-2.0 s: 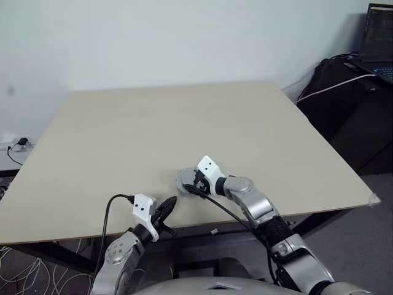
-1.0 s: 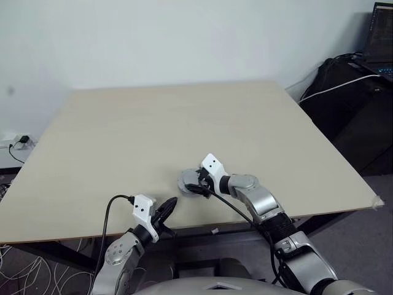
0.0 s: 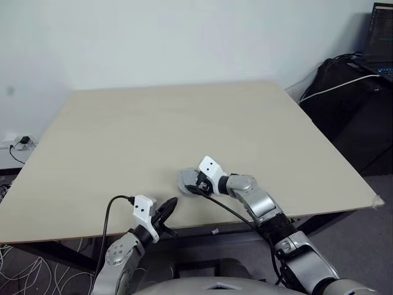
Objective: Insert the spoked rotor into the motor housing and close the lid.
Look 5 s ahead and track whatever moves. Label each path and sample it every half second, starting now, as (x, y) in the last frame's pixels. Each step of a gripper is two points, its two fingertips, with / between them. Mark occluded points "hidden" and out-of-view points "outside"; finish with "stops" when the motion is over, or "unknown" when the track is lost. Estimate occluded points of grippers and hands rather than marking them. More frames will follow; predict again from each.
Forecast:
left gripper: (178, 197)/(174, 205) (172, 175)/(169, 182) (175, 174)/(172, 179) (181, 178)/(178, 183) (184, 177)/(182, 184) (184, 176)/(182, 184) (185, 176)/(182, 185) (186, 176)/(183, 185) (187, 176)/(184, 186) (186, 176)/(183, 186) (184, 176)/(181, 186)
right gripper: (185, 186)/(195, 170) (185, 186)/(195, 170) (185, 186)/(195, 170) (185, 186)/(195, 170) (185, 186)/(196, 170) (184, 188)/(197, 170) (185, 182)/(199, 166) (199, 179)/(206, 178) (198, 181)/(204, 184) (196, 180)/(203, 185) (196, 178)/(203, 186)

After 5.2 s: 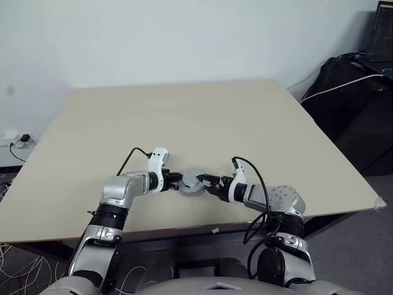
grey round lid: (192, 180) (191, 179) (191, 180) (186, 177) (181, 172) (176, 171) (171, 173) (166, 178) (163, 183) (161, 182) (142, 172)
grey round motor housing: (192, 184) (191, 183) (191, 184) (187, 180) (182, 176) (176, 175) (171, 176) (166, 181) (163, 186) (162, 185) (143, 175)
left gripper: (183, 176)/(181, 186) (181, 176)/(179, 186) (181, 177)/(178, 187) (172, 181)/(170, 190) (161, 188)/(161, 195) (152, 190)/(155, 198) (154, 182)/(159, 192) (156, 180)/(161, 195) (160, 181)/(163, 197) (159, 181)/(162, 196) (141, 171)/(143, 185)
right gripper: (196, 177)/(203, 186) (196, 181)/(202, 187) (196, 182)/(202, 188) (193, 178)/(199, 185) (190, 175)/(194, 182) (185, 172)/(189, 180) (181, 174)/(185, 181) (176, 179)/(181, 186) (174, 182)/(179, 189) (178, 171)/(185, 181) (191, 175)/(196, 182)

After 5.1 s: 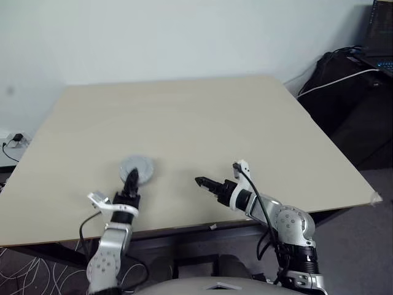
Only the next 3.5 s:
grey round lid: (136, 168) (115, 160) (119, 163) (129, 160) (126, 162) stops
grey round motor housing: (137, 171) (116, 163) (119, 166) (129, 163) (126, 165) stops
left gripper: (135, 168)/(137, 181) (114, 157)/(116, 170) (117, 158)/(119, 171) (128, 147)/(129, 169) (140, 166)/(133, 183) (152, 180)/(135, 190) (160, 178)/(134, 175) (157, 179)/(130, 178)
right gripper: (195, 178)/(199, 184) (189, 188)/(205, 184) (189, 189)/(205, 185) (188, 189)/(204, 185) (189, 187)/(206, 182) (194, 184)/(212, 178) (214, 184)/(237, 175) (222, 183)/(245, 178)

